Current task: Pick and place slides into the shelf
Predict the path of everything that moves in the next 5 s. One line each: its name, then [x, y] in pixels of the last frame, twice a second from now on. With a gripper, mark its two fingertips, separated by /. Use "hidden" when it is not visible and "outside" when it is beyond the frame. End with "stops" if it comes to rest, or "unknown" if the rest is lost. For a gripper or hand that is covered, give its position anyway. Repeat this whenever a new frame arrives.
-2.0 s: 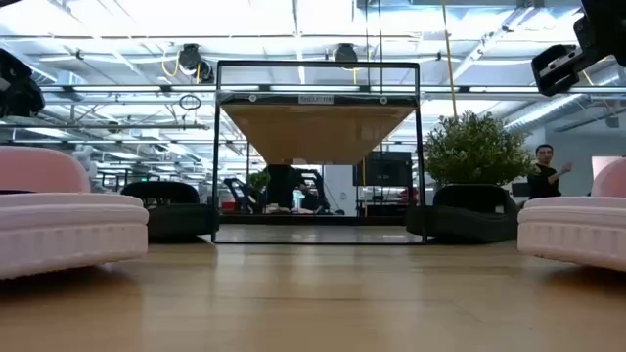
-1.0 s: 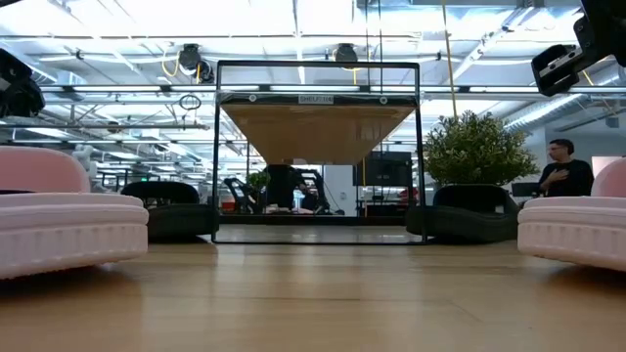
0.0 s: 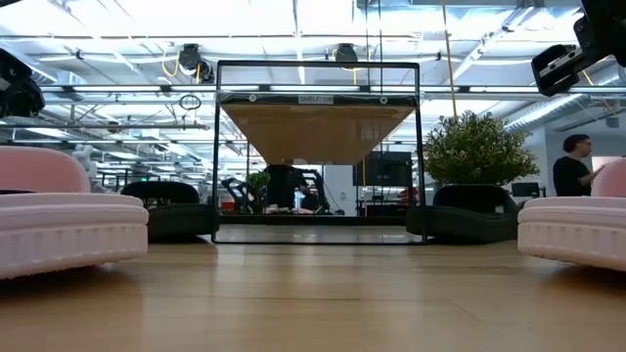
robot's left gripper: outside outside outside outside outside [69, 5]/outside [123, 5]/outside [150, 116]/[146, 105] [147, 149]/[145, 146] [123, 148]/[128, 145] [141, 176]/[148, 160]

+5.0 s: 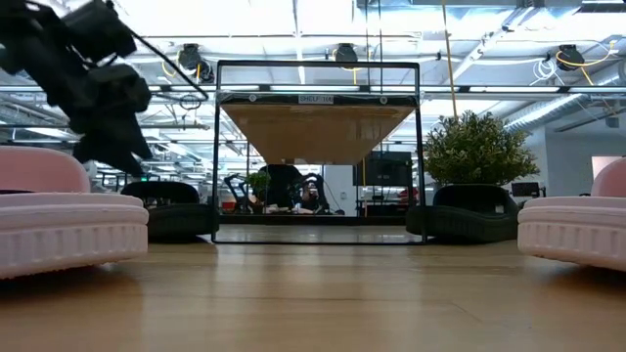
black slide sandal: [164, 212] [164, 212] [164, 212] [165, 213] [170, 214] [148, 189] [168, 16] [240, 6] [286, 5] [293, 18] [307, 39]
robot's left gripper: [141, 176]/[148, 160] [142, 197]/[151, 179] [143, 204]/[152, 184] [142, 204]/[150, 184] [154, 186]/[155, 186] [143, 142]/[143, 142] outside outside outside outside [269, 3]/[269, 3]

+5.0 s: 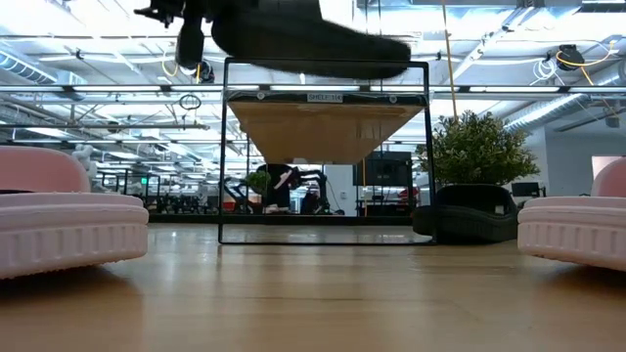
black slide sandal: [307, 39] [315, 59] [314, 59] [315, 68] [318, 68] [318, 66] [316, 70] stops
robot's left gripper: [269, 3]/[269, 3] [281, 21]/[281, 21] [278, 22]/[278, 22] [280, 40]/[280, 40] [284, 42]/[285, 40] [283, 38]/[284, 33] [280, 50]/[283, 38] [276, 60]/[283, 37] [261, 41]/[268, 17] [268, 46]/[274, 22] [273, 46]/[281, 22]

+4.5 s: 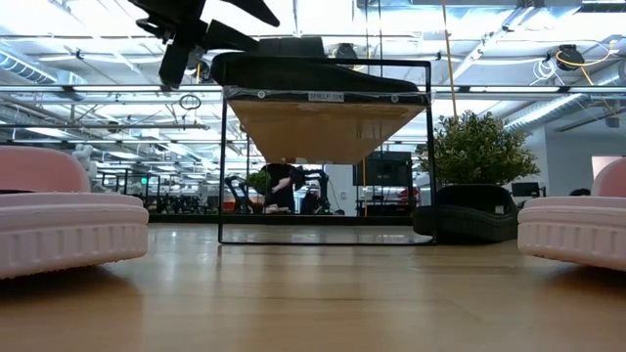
robot's left gripper: [268, 46]/[274, 22] [273, 46]/[281, 22] [272, 50]/[279, 25] [270, 44]/[278, 20] [260, 46]/[268, 22] [218, 31]/[226, 8] [192, 28]/[200, 6] stops
robot's right gripper: outside outside outside outside outside outside outside [518, 5]/[518, 5] [532, 68]/[532, 69] [515, 71]/[515, 71] outside

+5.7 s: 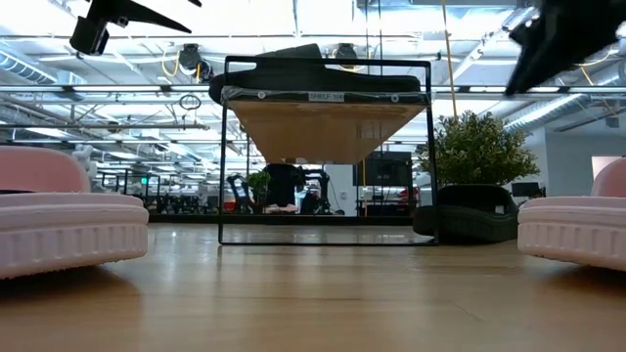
robot's right gripper: [513, 80]/[504, 83] [489, 136]/[486, 136] [483, 145]/[484, 145] [499, 172]/[501, 170] [512, 195]/[517, 191] [521, 203]/[524, 201] [520, 203]/[520, 203] [533, 186]/[536, 189] [474, 144]/[481, 153] [472, 142]/[478, 152] [458, 119]/[463, 132]

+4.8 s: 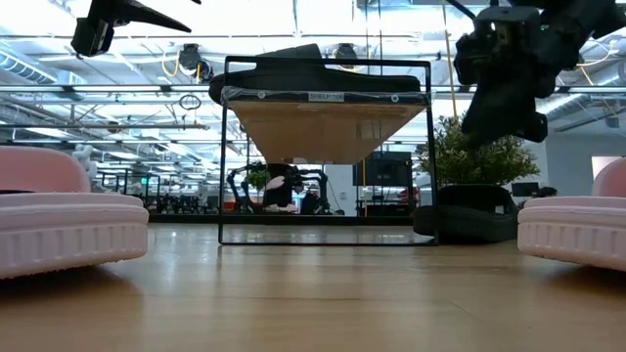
robot's left gripper: [190, 27]/[199, 3] [190, 27]/[199, 3] [190, 28]/[199, 4] [190, 28]/[199, 4] [190, 28]/[198, 5] [190, 28]/[198, 5] [187, 35]/[196, 12] [185, 40]/[194, 18] stops
robot's right gripper: [459, 122]/[465, 135] [468, 98]/[471, 105] [495, 148]/[496, 146] [498, 162]/[498, 159] [483, 159]/[482, 158] [488, 169]/[489, 170] [489, 167]/[490, 168] [485, 168]/[487, 168] [481, 169]/[484, 169] [485, 188]/[487, 186] [500, 191]/[502, 187]

